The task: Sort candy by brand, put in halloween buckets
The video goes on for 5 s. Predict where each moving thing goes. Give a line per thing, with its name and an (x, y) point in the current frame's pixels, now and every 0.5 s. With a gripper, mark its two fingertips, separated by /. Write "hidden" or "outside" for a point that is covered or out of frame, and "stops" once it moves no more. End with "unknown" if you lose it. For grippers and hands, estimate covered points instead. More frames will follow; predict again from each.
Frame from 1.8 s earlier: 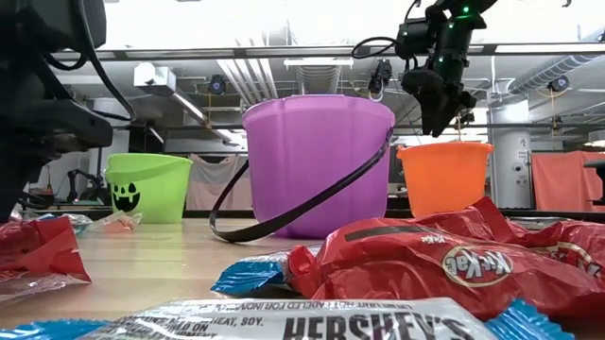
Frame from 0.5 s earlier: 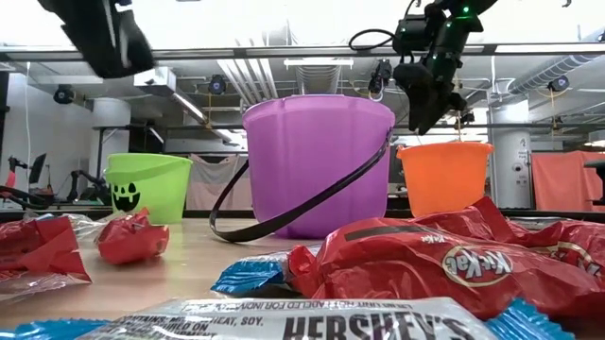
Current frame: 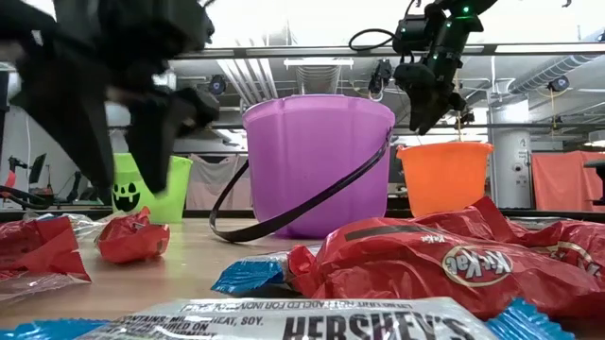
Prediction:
red KitKat bar: (132, 238) (115, 240) (163, 147) (192, 84) (155, 132) (148, 150) hidden hidden hidden hidden hidden
robot's left gripper: (166, 193)/(124, 189) (144, 243)/(100, 244) (97, 173)/(92, 172) (175, 87)/(176, 87) (153, 136)/(154, 136) (142, 153)/(143, 153) (135, 163)/(140, 164) (170, 141)/(175, 137) (227, 85)/(231, 79) (237, 48)/(241, 39) (239, 42)/(244, 33)
robot's right gripper: (414, 130)/(421, 134) (416, 131)/(424, 134) (416, 131)/(423, 134) (398, 126)/(406, 129) (395, 137)/(403, 140) (394, 147)/(403, 150) (395, 149)/(403, 152) (389, 129)/(397, 133) (416, 79)/(420, 94) (540, 79)/(542, 93) (541, 193)/(552, 194)

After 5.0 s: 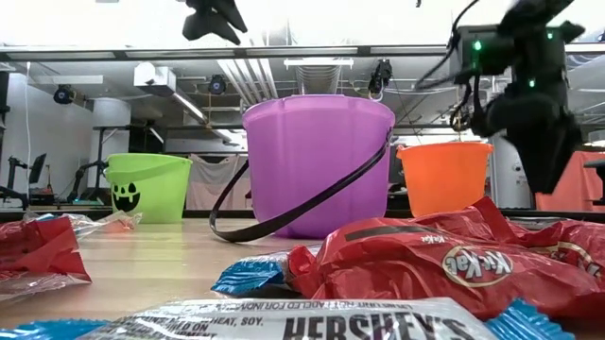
silver and blue Hershey's bar: (541, 225) (543, 225) (501, 144) (369, 57) hidden hidden hidden hidden hidden hidden hidden
teal candy in clear wrapper: (68, 228) (68, 228) (68, 228) (68, 228) (68, 228) (64, 230) (181, 81) hidden (275, 1) hidden (358, 66)
robot's left gripper: (239, 42)/(244, 33) (230, 37)/(236, 27) (178, 86)/(183, 75) (106, 123)/(101, 112) (91, 162)/(52, 148) (69, 243)/(35, 247) (198, 82)/(198, 80) outside outside outside (232, 42)/(242, 34)
robot's right gripper: (541, 193)/(552, 194) (560, 231)/(567, 231) (505, 148)/(506, 150) (370, 62)/(371, 69) (344, 79)/(346, 98) (350, 54)/(352, 76) (324, 35)/(326, 58) outside outside outside (368, 78)/(368, 78)

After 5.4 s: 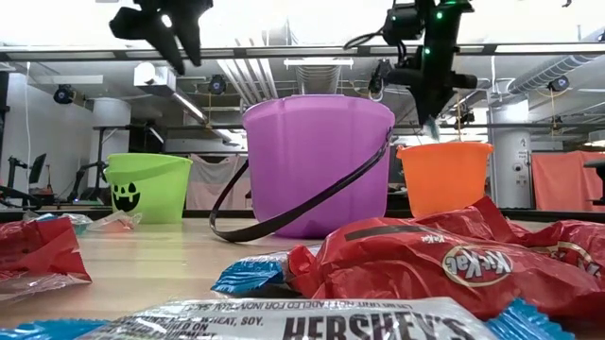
silver and blue Hershey's bar: (40, 220) (40, 220) (39, 220) (54, 211) (144, 165) (233, 120) (305, 83) hidden hidden hidden hidden
red KitKat bar: (567, 249) (567, 249) (567, 249) (567, 249) (567, 249) (567, 249) (567, 249) (567, 249) (567, 249) (567, 246) (533, 63)
robot's left gripper: (182, 73)/(195, 67) (105, 135)/(129, 136) (26, 198)/(56, 200) (19, 229)/(48, 231) (63, 186)/(67, 186) (291, 22)/(291, 20) (320, 97)/(320, 96) (311, 113)/(313, 105) (260, 39)/(259, 26) outside outside
robot's right gripper: (423, 124)/(428, 124) (415, 125)/(429, 126) (413, 125)/(427, 126) (412, 125)/(426, 126) (412, 125)/(425, 126) (412, 120)/(426, 124) (488, 14)/(504, 39) outside (540, 177)/outside (567, 267)/outside (541, 114)/(545, 117)

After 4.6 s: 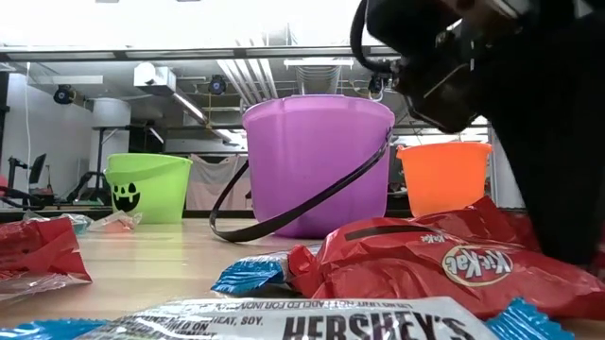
red KitKat bar: (567, 246) (525, 17) hidden hidden hidden hidden hidden (151, 145) hidden hidden hidden
robot's left gripper: outside outside outside outside outside outside (206, 70)/(207, 69) (148, 142)/(150, 142) (145, 164)/(151, 165) (160, 135)/(170, 133) (169, 51)/(176, 38)
robot's right gripper: (569, 257)/(601, 266) (493, 33)/(497, 37) outside outside outside outside (333, 17)/(342, 37) (381, 58)/(393, 75) (506, 146)/(517, 157) (482, 214)/(499, 220) (481, 237)/(485, 238)

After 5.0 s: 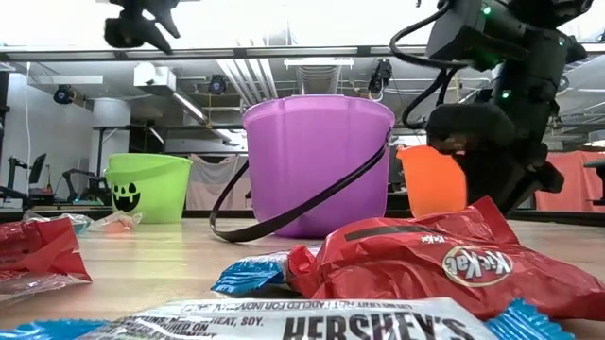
red candy in clear wrapper: hidden (483, 86) (437, 78) (441, 127) hidden hidden hidden hidden hidden hidden hidden
orange candy in clear wrapper: (116, 223) (116, 223) (115, 223) (121, 205) (169, 120) (217, 36) hidden hidden hidden hidden (450, 134)
robot's left gripper: (169, 51)/(176, 38) (113, 120)/(125, 108) (98, 200)/(116, 197) (99, 229)/(120, 230) (107, 230)/(121, 231) (198, 84)/(198, 83) outside outside outside (315, 15)/(320, 5) (212, 79)/(224, 71)
robot's right gripper: (481, 237)/(485, 238) (482, 76)/(482, 77) (435, 83)/(435, 83) (445, 131)/(448, 132) (440, 131)/(450, 134) (402, 73)/(408, 84) outside outside outside (338, 15)/(338, 15) (442, 136)/(446, 136)

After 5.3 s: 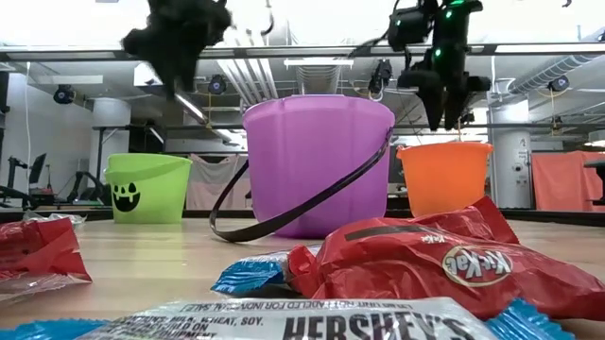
teal candy in clear wrapper: (66, 224) (66, 224) (73, 226) hidden hidden hidden hidden hidden (423, 106) hidden hidden
robot's left gripper: (170, 98)/(184, 94) (62, 186)/(83, 188) (62, 219)/(82, 220) (86, 209)/(86, 209) (216, 43)/(216, 43) outside outside outside (255, 3)/(259, 2) (253, 9)/(258, 8) (184, 13)/(180, 1)
robot's right gripper: (436, 130)/(448, 129) (412, 102)/(428, 106) (409, 110)/(425, 114) (409, 114)/(424, 118) (359, 74)/(368, 90) outside outside outside (419, 106)/(421, 106) (426, 114)/(440, 114) (454, 82)/(469, 94)

